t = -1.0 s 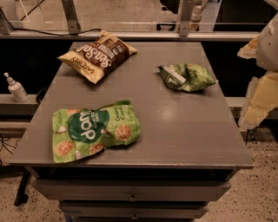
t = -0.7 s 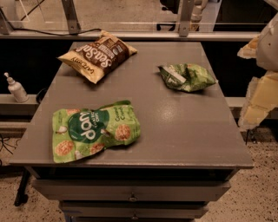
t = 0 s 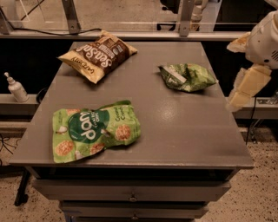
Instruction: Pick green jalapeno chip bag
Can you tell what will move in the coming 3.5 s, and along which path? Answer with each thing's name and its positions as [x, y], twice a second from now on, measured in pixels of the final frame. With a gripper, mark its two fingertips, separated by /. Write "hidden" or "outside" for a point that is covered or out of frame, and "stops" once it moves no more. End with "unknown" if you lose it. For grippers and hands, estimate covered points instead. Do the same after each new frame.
green jalapeno chip bag: [187, 77] [187, 77] [187, 77] [180, 76] [173, 75] [172, 74] [172, 72] [177, 62]
robot gripper: [230, 109]/[228, 47] [219, 97]/[224, 44] [209, 91]/[217, 48] [202, 88]/[209, 57] [194, 85]/[201, 65] [194, 78]/[198, 68] [196, 68]/[198, 62] [197, 48]/[199, 43]

